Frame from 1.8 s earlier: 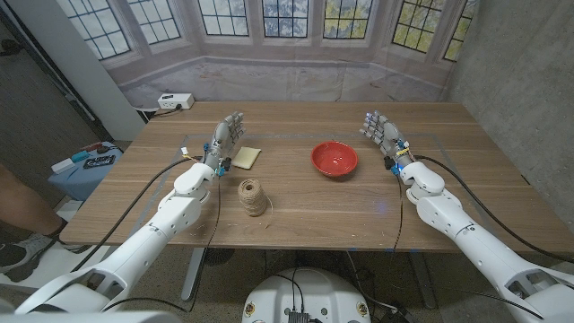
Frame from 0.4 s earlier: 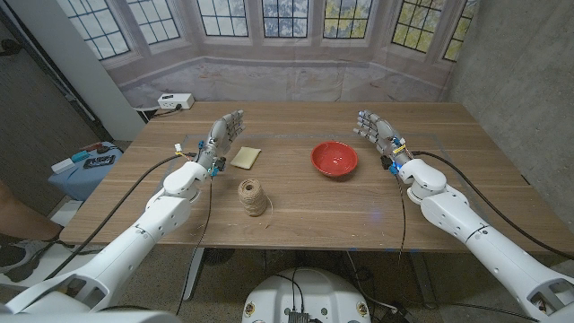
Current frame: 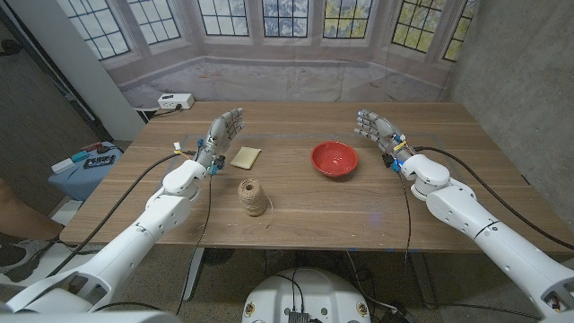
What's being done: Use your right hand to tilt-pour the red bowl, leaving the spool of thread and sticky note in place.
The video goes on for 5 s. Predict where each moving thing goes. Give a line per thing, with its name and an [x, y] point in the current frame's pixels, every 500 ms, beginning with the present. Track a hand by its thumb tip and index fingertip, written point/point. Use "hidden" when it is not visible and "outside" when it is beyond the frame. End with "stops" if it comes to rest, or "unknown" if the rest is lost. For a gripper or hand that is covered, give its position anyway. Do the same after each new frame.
right robot hand: [370, 116]/[360, 111] [368, 116]/[357, 112] [365, 117]/[355, 114] [365, 118]/[356, 118] [364, 119]/[357, 122] [364, 122]/[357, 126] [363, 126]/[357, 131] [359, 130]/[355, 137] [353, 134]/[353, 144] [348, 140]/[351, 149] [343, 147]/[350, 154]

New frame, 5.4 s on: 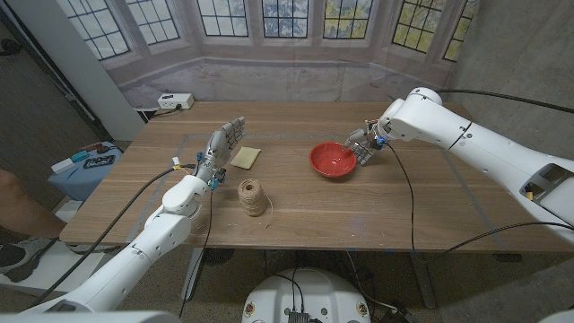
red bowl: [333, 160] [333, 160] [333, 160] [333, 160] [332, 160] [331, 159] [330, 156] [329, 152] [327, 147] [325, 141] [323, 136]
right robot hand: [343, 151]/[351, 156] [342, 154]/[352, 158] [344, 155]/[353, 159] [346, 157]/[353, 161] [347, 159]/[353, 162] [347, 158]/[353, 161] [346, 156]/[353, 158] [345, 151]/[351, 152] [343, 145]/[350, 145] [340, 139]/[347, 137] [338, 134]/[345, 131]

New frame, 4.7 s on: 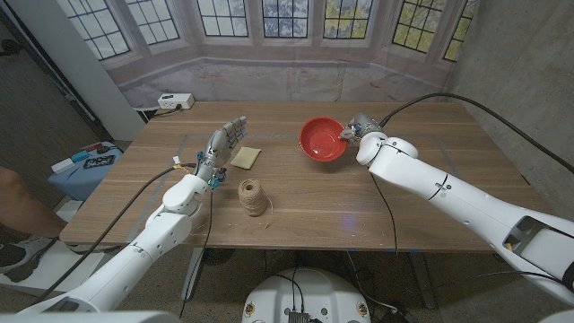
red bowl: [324, 139] [322, 135] [320, 131] [319, 130] [319, 128] [320, 129] [321, 130] [323, 132] [326, 134] [329, 135] [333, 131]
right robot hand: [339, 136]/[346, 135] [337, 132]/[344, 128] [337, 128]/[343, 124] [337, 127]/[343, 122] [336, 126]/[342, 120] [337, 125]/[343, 120] [338, 125]/[343, 119] [339, 126]/[344, 120] [340, 127]/[345, 121] [342, 127]/[347, 120] [344, 123]/[350, 117]

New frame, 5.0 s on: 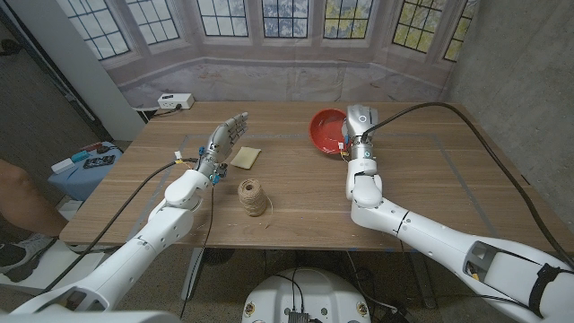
red bowl: [333, 131] [335, 128] [336, 127] [336, 127] [335, 127] [332, 131] [331, 136] [330, 139] [329, 142] [327, 146] [326, 150]
right robot hand: [344, 123]/[350, 117] [347, 120]/[352, 113] [348, 118]/[353, 112] [349, 118]/[354, 113] [348, 120]/[354, 114] [347, 125]/[353, 118] [347, 130]/[352, 124] [347, 133]/[352, 128] [346, 137]/[352, 133] [343, 143]/[351, 141] [341, 148]/[348, 147]

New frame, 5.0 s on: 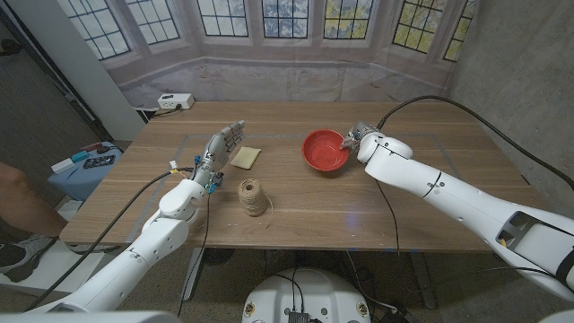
red bowl: [326, 150] [325, 153] [325, 155] [325, 157] stops
right robot hand: [341, 148]/[348, 147] [340, 152]/[347, 152] [340, 154]/[347, 155] [340, 157]/[347, 158] stops

